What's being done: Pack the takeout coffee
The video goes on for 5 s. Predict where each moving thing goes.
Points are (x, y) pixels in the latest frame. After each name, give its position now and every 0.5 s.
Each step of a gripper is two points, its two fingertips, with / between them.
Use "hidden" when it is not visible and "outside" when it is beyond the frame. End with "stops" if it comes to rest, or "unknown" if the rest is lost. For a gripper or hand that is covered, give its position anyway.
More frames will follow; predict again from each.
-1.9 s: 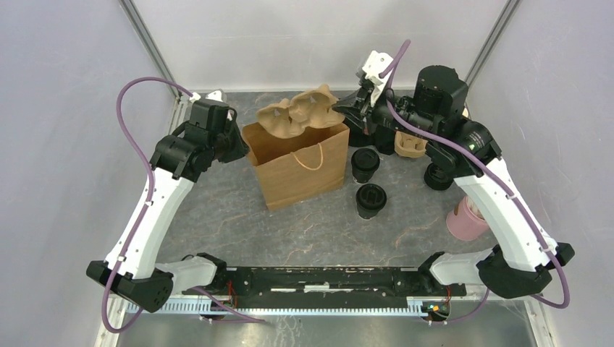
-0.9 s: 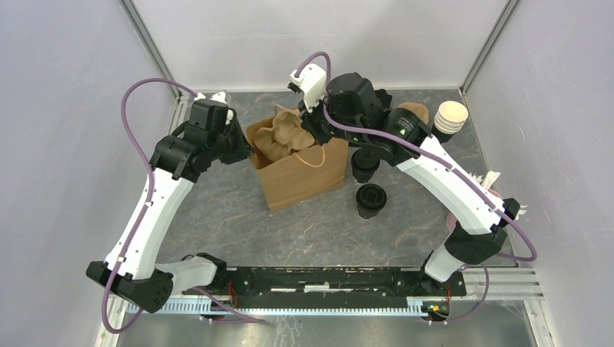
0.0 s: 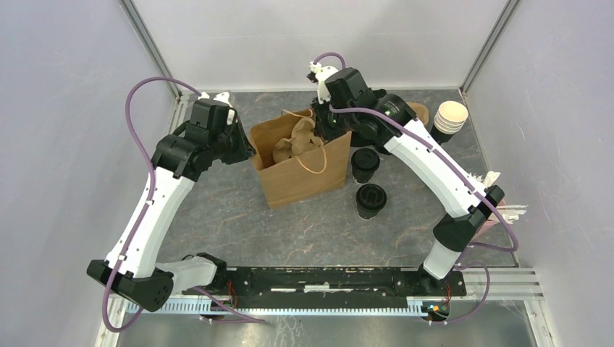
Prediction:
brown paper bag: (301, 160) (301, 160) (301, 160) (301, 160) (296, 157) (289, 153) stops
robot's left gripper: (255, 152)/(255, 152) (255, 152)/(255, 152) (250, 154)/(255, 152) (248, 153)/(256, 150) (245, 151)/(248, 151) (226, 153)/(246, 148) (214, 135)/(240, 128) (224, 135)/(250, 128) (221, 147)/(246, 141) (218, 153)/(244, 147) (220, 153)/(246, 147)
robot's right gripper: (316, 132)/(316, 132) (310, 134)/(321, 129) (318, 114)/(339, 104) (322, 122)/(343, 111) (330, 116)/(330, 116) (324, 114)/(325, 114) (349, 120)/(379, 107) (358, 195)/(385, 186) (354, 191)/(383, 192) (361, 195)/(388, 198) (360, 195)/(385, 197)

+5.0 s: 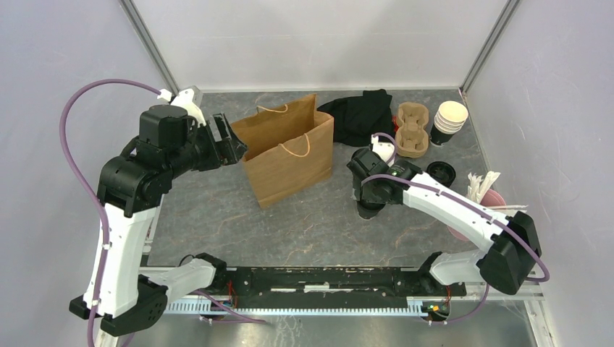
brown paper bag: (287, 151) (287, 151) (287, 151) (286, 151) (282, 152) (279, 157) (276, 161) (277, 162) (279, 169) (279, 175) (281, 191)
black lidded coffee cup: (370, 200) (370, 198) (371, 178) (365, 132) (328, 111) (306, 135) (289, 152) (289, 145) (293, 161) (291, 178) hidden
robot's left gripper: (220, 153)/(246, 147) (212, 157)/(240, 150) (223, 154)/(245, 148) (235, 144)/(241, 142) (233, 145)/(233, 145) (234, 159)/(234, 159) (235, 159)/(235, 159) (236, 158)/(236, 158) (235, 161)/(239, 160) (233, 160)/(233, 159) (233, 171)/(233, 171)
robot's right gripper: (360, 195)/(385, 197) (362, 196)/(383, 196) (369, 179)/(390, 175) (369, 141)/(392, 128) (329, 127)/(346, 105) (308, 172)/(315, 144) (298, 165)/(305, 136) (294, 156)/(300, 129) (302, 173)/(305, 146) (298, 193)/(302, 166) (296, 212)/(300, 186)

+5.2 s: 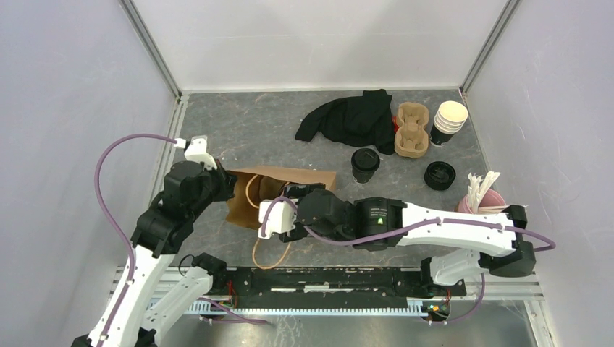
brown paper bag: (281, 199) (283, 203) (291, 209) (288, 203) (286, 192) (285, 188) (283, 192) (280, 195) (281, 194) (282, 189) (282, 187)
robot's left gripper: (236, 176)/(236, 176) (240, 180)/(240, 180) (251, 187)/(251, 187) (247, 185)/(247, 185) (243, 163)/(243, 163) (244, 180)/(244, 180) (235, 178)/(240, 177) (240, 183)/(240, 183) (241, 187)/(241, 187) (247, 192)/(247, 192) (249, 190)/(249, 190)
robot's right gripper: (293, 212)/(296, 188) (288, 210)/(290, 187) (295, 215)/(296, 193) (295, 212)/(295, 190) (288, 198)/(288, 175) (286, 201)/(285, 178) (280, 203)/(280, 180) (277, 210)/(279, 187) (298, 206)/(299, 184) (302, 192)/(302, 171) (308, 184)/(304, 164)

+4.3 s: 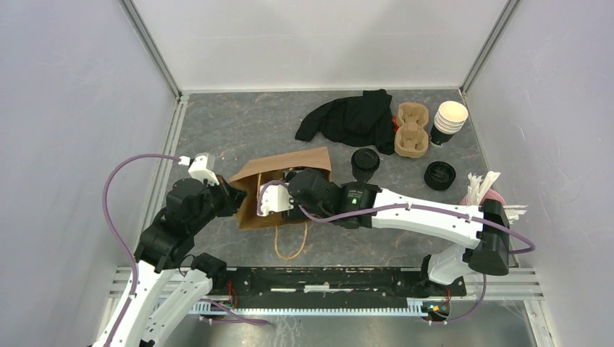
robot's right gripper: (301, 196)/(302, 174) (307, 189)/(303, 168) (305, 186)/(300, 166) (305, 183)/(301, 164) (299, 183)/(293, 164) (298, 181)/(293, 161) (298, 178)/(295, 159) (299, 177)/(296, 158) (298, 179)/(296, 160) (303, 196)/(301, 176) (303, 212)/(303, 191)

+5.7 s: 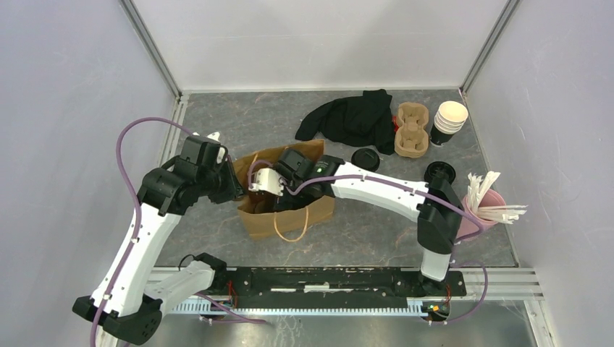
brown paper bag: (285, 193) (286, 194) (288, 194) (288, 192) (287, 190) (288, 191) (289, 190) (287, 186) (285, 179) (281, 173) (268, 169)
black lidded coffee cup: hidden hidden hidden hidden hidden (291, 198) (292, 197) (292, 197) hidden hidden (270, 175)
robot's left gripper: (245, 193)/(245, 193) (245, 190)/(245, 190) (244, 190)/(244, 190) (243, 189)/(243, 189) (243, 188)/(243, 188) (242, 189)/(242, 189) (241, 189)/(241, 188) (241, 190)/(242, 189) (241, 192)/(247, 190) (232, 189)/(251, 183) (223, 150)/(249, 141)
robot's right gripper: (297, 209)/(298, 189) (289, 211)/(293, 184) (289, 206)/(297, 177) (278, 198)/(291, 167) (278, 196)/(296, 168) (293, 169)/(322, 150) (360, 200)/(390, 189) (347, 214)/(375, 212) (336, 194)/(361, 199) (329, 176)/(354, 180) (314, 149)/(338, 147)

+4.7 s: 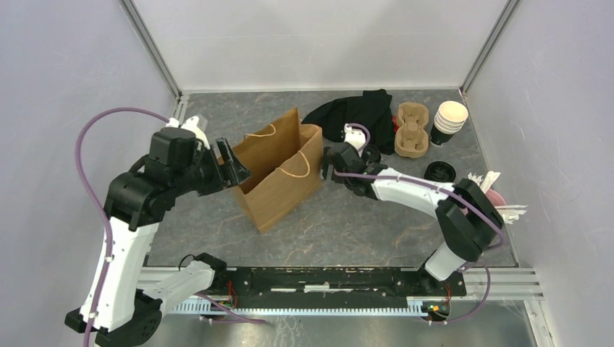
brown paper bag: (279, 172) (263, 168) (262, 167) (267, 170) (284, 179) (276, 179) (267, 170) (285, 165) stops
brown pulp cup carrier: hidden hidden hidden (270, 183) (284, 187) (279, 188) (275, 183) (286, 179) (285, 179) (285, 179) hidden
black lidded coffee cup: hidden (270, 175) (269, 176) (272, 178) (285, 184) (280, 184) (272, 186) (287, 185) (285, 186) (285, 186) hidden
robot's left gripper: (227, 180)/(250, 173) (218, 143)/(246, 133) (216, 159)/(243, 146) (243, 175)/(264, 158) (261, 179)/(272, 159) (238, 198)/(252, 182) (225, 208)/(239, 196) (235, 180)/(252, 165) (235, 207)/(248, 195) (261, 221)/(270, 212) (288, 227)/(294, 215)
robot's right gripper: (326, 169)/(350, 172) (314, 147)/(337, 143) (307, 152)/(330, 145) (299, 142)/(322, 139) (293, 133)/(315, 130) (310, 142)/(333, 134) (313, 156)/(336, 146) (312, 158)/(335, 148) (310, 160)/(332, 150) (301, 158)/(322, 148) (298, 151)/(319, 142)

